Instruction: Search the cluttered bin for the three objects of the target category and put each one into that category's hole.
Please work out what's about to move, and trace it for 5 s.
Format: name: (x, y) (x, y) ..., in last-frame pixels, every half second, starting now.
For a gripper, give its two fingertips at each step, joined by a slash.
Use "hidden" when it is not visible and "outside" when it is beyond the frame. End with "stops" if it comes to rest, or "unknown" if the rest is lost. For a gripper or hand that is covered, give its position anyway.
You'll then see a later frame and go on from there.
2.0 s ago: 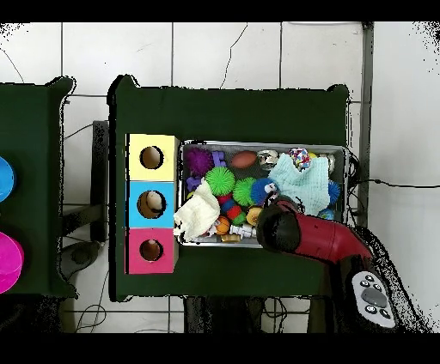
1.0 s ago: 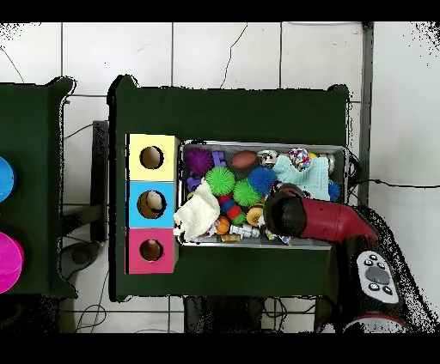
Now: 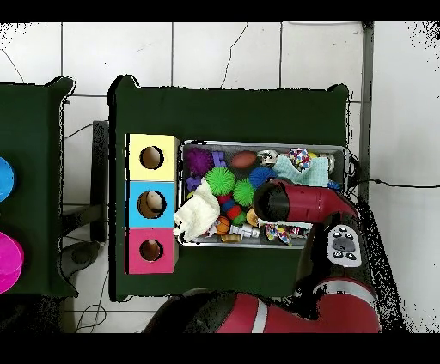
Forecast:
light blue cloth: (300, 190) (300, 190) (300, 190) (300, 190) (301, 189) (302, 187) (302, 187) (302, 186) (292, 185) (275, 181) (254, 176)
robot gripper: (276, 192)/(282, 194) (271, 191)/(277, 193) (267, 191)/(273, 193) (263, 192)/(279, 195) (267, 193)/(286, 197) (274, 196)/(293, 200) (282, 198)/(293, 200) (282, 197)/(287, 198) (272, 191)/(277, 193) (257, 182)/(263, 184) (238, 175)/(244, 177)

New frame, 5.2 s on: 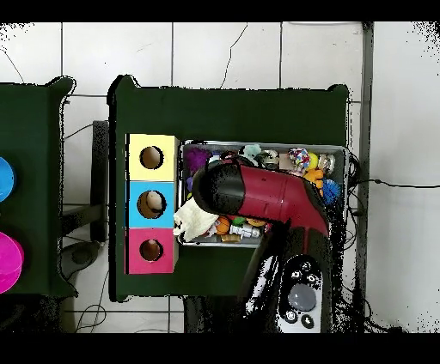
light blue cloth: (245, 175) (217, 176) (213, 177) (213, 179) stops
robot gripper: (230, 174)/(235, 175) (205, 177)/(210, 179) (206, 183)/(211, 184) (211, 188)/(218, 189) (210, 189)/(228, 195) (214, 189)/(233, 195) (220, 188)/(239, 195) (245, 183)/(265, 190) (269, 179)/(289, 187) (277, 181)/(296, 189) (276, 183)/(295, 192)

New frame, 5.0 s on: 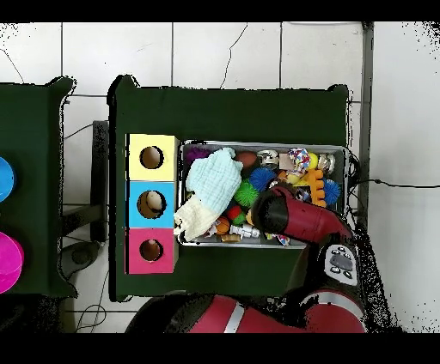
small yellow plush animal: (294, 176) (294, 177) (294, 177) (294, 177) (294, 179) (291, 178) (283, 165) (286, 156) (296, 154) (283, 162) (255, 176)
robot gripper: (276, 183)/(295, 192) (275, 183)/(294, 191) (277, 181)/(295, 190) (279, 181)/(297, 189) (282, 179)/(298, 188) (285, 179)/(292, 184) (279, 168)/(286, 172) (283, 158)/(289, 162) (291, 156)/(298, 159) (278, 164)/(285, 167) (250, 177)/(257, 181)

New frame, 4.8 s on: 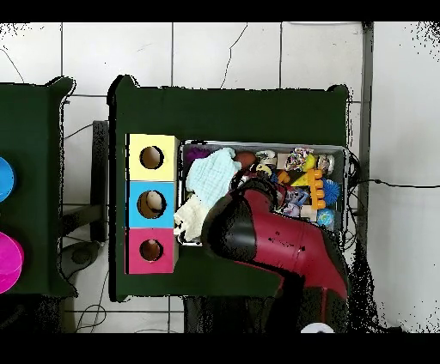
small yellow plush animal: (263, 171) (237, 186) (215, 207) (206, 222) (193, 237) (170, 257) (159, 267) (162, 267) (168, 265) (172, 262) (167, 249)
robot gripper: (258, 172)/(265, 177) (232, 187)/(239, 192) (210, 209)/(217, 213) (199, 223)/(205, 227) (186, 237)/(192, 242) (162, 257)/(168, 263) (151, 268)/(156, 274) (154, 268)/(159, 273) (161, 265)/(166, 271) (164, 262)/(169, 268) (159, 249)/(164, 255)

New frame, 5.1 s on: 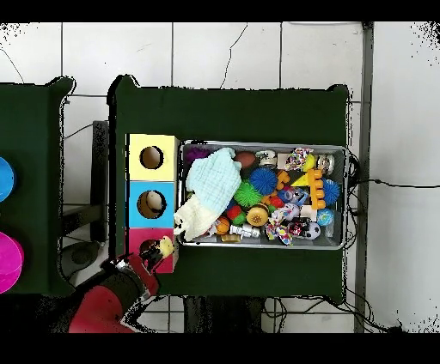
small yellow plush animal: (166, 247) (161, 238) (158, 234) (175, 240) (192, 243) (199, 243) stops
robot gripper: (157, 247)/(163, 253) (153, 239)/(159, 245) (151, 234)/(157, 241) (147, 234)/(159, 248) (145, 234)/(159, 252) (147, 233)/(161, 251) (158, 228)/(172, 245) (177, 217)/(191, 234) (184, 211)/(198, 229) (187, 219)/(199, 236) (197, 227)/(208, 244)

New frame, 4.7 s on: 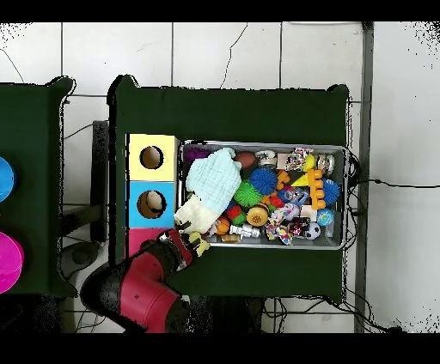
robot gripper: (189, 223)/(201, 241) (203, 229)/(213, 247) (205, 232)/(215, 248) (197, 233)/(209, 248) (190, 235)/(206, 252) (196, 234)/(212, 250) (195, 234)/(212, 250) (188, 236)/(206, 255) (201, 240)/(206, 256) (207, 237)/(212, 256) (208, 238)/(213, 256)

